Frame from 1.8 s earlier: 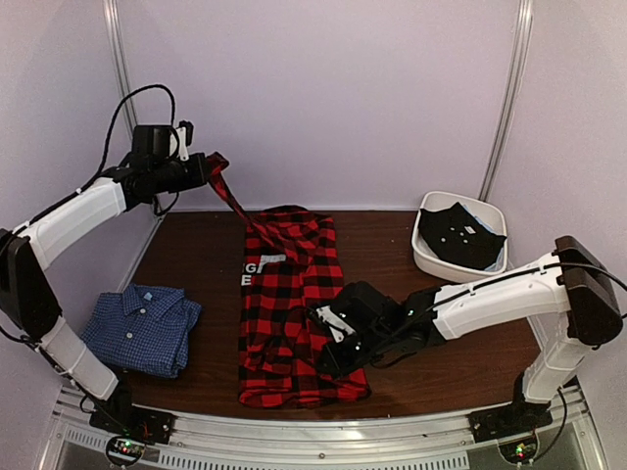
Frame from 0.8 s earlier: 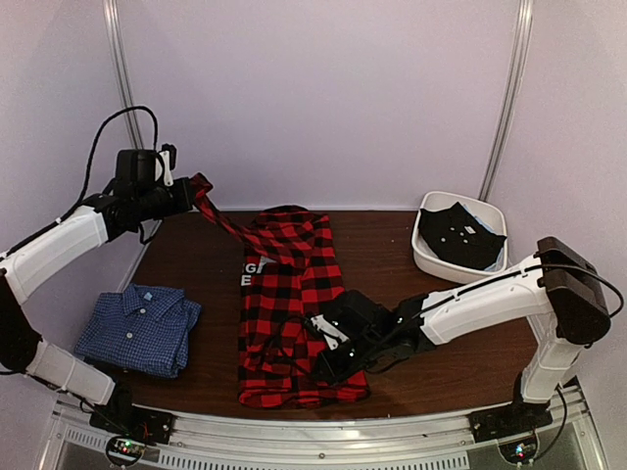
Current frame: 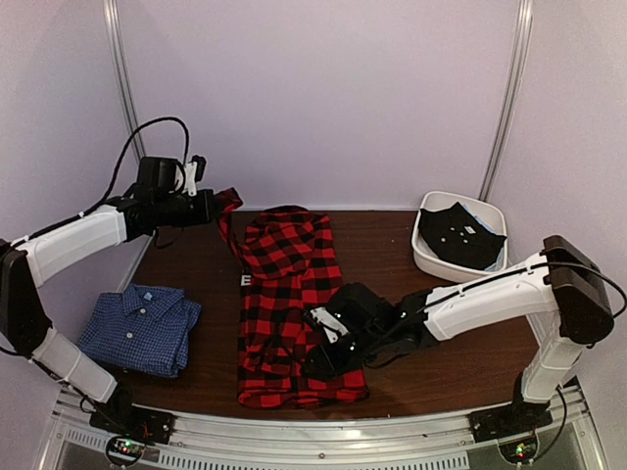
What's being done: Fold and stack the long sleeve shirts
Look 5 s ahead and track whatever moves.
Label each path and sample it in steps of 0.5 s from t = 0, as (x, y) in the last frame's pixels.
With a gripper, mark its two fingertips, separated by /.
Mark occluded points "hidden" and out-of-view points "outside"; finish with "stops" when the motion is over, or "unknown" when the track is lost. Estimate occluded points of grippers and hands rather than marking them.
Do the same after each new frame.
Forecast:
robot's left gripper: (224, 208)/(224, 208) (278, 243)/(279, 243) (315, 307)/(315, 307) (303, 318)/(318, 320) (284, 302)/(298, 303) (277, 302)/(290, 301) (272, 305)/(285, 304) (277, 300)/(289, 299) (282, 288)/(295, 285) (281, 274)/(293, 271) (295, 245)/(306, 241)
robot's right gripper: (302, 372)/(318, 365) (333, 290)/(351, 290) (339, 305)/(358, 305) (339, 318)/(357, 317) (319, 315)/(334, 313) (316, 329)/(328, 325) (325, 328)/(325, 328) (339, 346)/(339, 345) (348, 353)/(348, 353) (338, 344)/(352, 340) (318, 332)/(328, 330)

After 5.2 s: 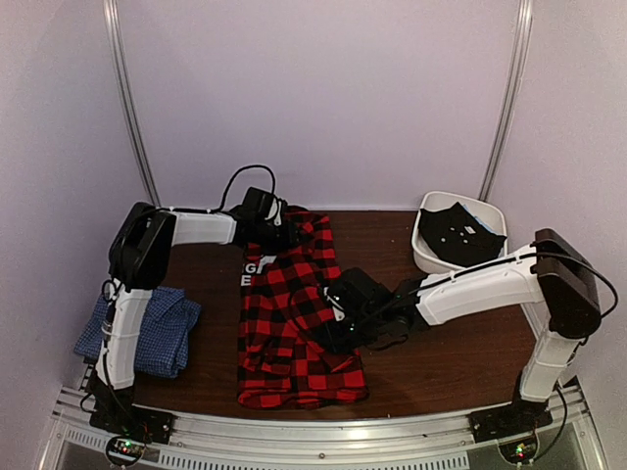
robot's left gripper: (294, 245)/(305, 241) (288, 240)/(298, 236) (280, 218)/(290, 214) (274, 262)/(282, 258) (274, 271)/(282, 267) (266, 263)/(274, 260) (235, 301)/(245, 296) (232, 345)/(244, 340) (233, 359)/(246, 353) (239, 363)/(250, 358) (245, 365)/(253, 360)
robot's right gripper: (319, 343)/(328, 340) (317, 352)/(326, 349) (307, 305)/(315, 304) (289, 267)/(292, 268) (300, 268)/(302, 269) (301, 262)/(308, 265) (314, 256)/(325, 260) (329, 307)/(342, 309) (348, 343)/(364, 343) (349, 350)/(364, 351) (347, 353)/(360, 354)

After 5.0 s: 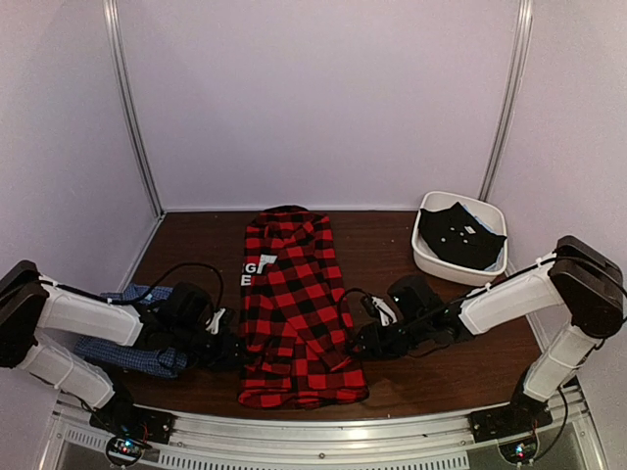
red and black plaid shirt: (297, 312) (297, 312) (297, 315) (295, 322) (291, 298) (289, 282) stops
robot's left gripper: (245, 365)/(254, 361) (245, 370)/(254, 365) (250, 372)/(251, 371) (248, 380)/(248, 380) (241, 352)/(241, 352) (249, 305)/(249, 305) (253, 309)/(253, 309) (246, 312)/(254, 306) (233, 309)/(249, 300) (230, 345)/(247, 338) (238, 340)/(247, 336)
robot's right gripper: (347, 353)/(359, 354) (348, 355)/(357, 357) (348, 359)/(353, 359) (353, 365)/(353, 365) (342, 328)/(342, 328) (330, 288)/(330, 288) (333, 298)/(333, 298) (335, 303)/(341, 305) (335, 296)/(350, 299) (340, 335)/(355, 336) (339, 332)/(349, 333)

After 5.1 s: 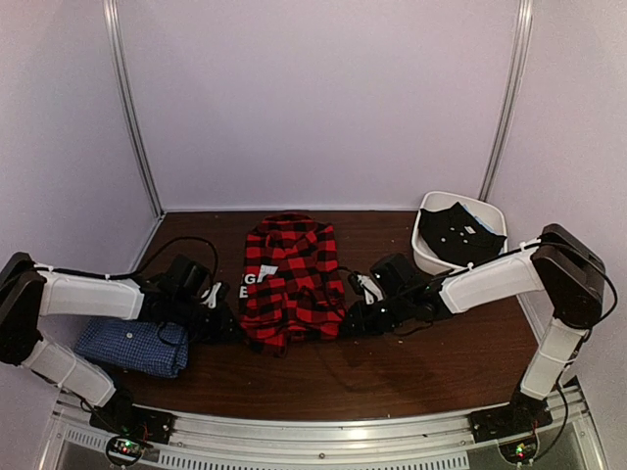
robot's left gripper: (242, 337)/(246, 335) (254, 312)/(255, 311) (259, 310)/(260, 310) (260, 313)/(261, 313) (260, 314)/(261, 314) (261, 313)/(262, 313) (261, 313)/(262, 313) (261, 313)/(262, 313) (261, 313)/(262, 313) (261, 312)/(262, 312) (263, 280)/(263, 279)
robot's right gripper: (339, 330)/(346, 330) (331, 313)/(331, 313) (334, 326)/(341, 326) (342, 306)/(351, 305) (340, 307)/(348, 305) (321, 269)/(337, 268) (339, 303)/(356, 300) (338, 327)/(353, 322) (337, 327)/(346, 324) (338, 317)/(338, 317) (327, 280)/(327, 280)

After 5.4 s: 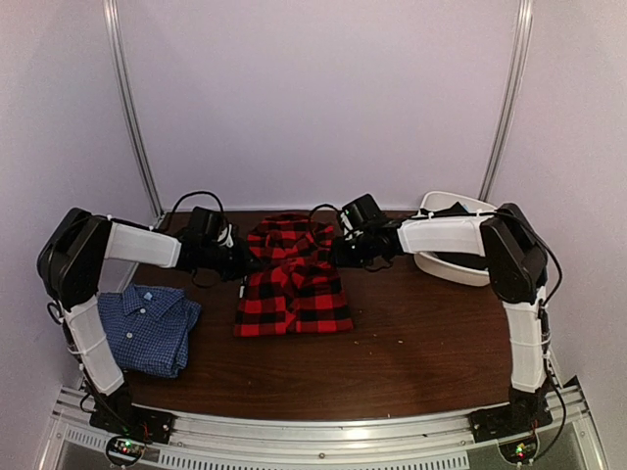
robot's left gripper: (260, 267)/(264, 264) (249, 254)/(259, 245) (272, 279)/(280, 274) (292, 316)/(298, 314) (293, 319)/(299, 317) (293, 319)/(299, 317) (293, 319)/(298, 317) (293, 320)/(298, 317) (293, 319)/(298, 317) (298, 288)/(304, 286) (287, 270)/(292, 268)
robot's right gripper: (328, 260)/(340, 260) (331, 248)/(350, 248) (311, 278)/(321, 277) (299, 274)/(313, 272) (307, 269)/(328, 265) (313, 258)/(322, 257) (299, 281)/(303, 281) (288, 269)/(295, 270) (294, 258)/(304, 262) (318, 233)/(330, 236) (329, 257)/(341, 260)

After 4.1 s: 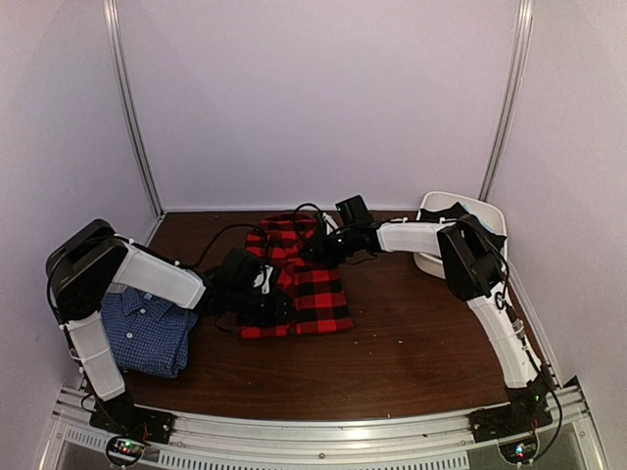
robot's left gripper: (294, 318)/(299, 316) (295, 278)/(300, 276) (287, 272)/(292, 270) (286, 261)/(292, 258) (258, 266)/(264, 263) (254, 268)/(260, 266) (247, 254)/(256, 251) (240, 308)/(249, 305) (232, 330)/(241, 327) (233, 331)/(242, 328) (236, 334)/(244, 331)
robot's right gripper: (301, 254)/(311, 258) (321, 232)/(333, 236) (330, 263)/(341, 265) (320, 256)/(332, 258) (316, 265)/(327, 266) (317, 263)/(329, 265) (334, 257)/(347, 258) (349, 312)/(363, 311) (340, 319)/(354, 317) (340, 326)/(354, 324) (340, 324)/(351, 323)

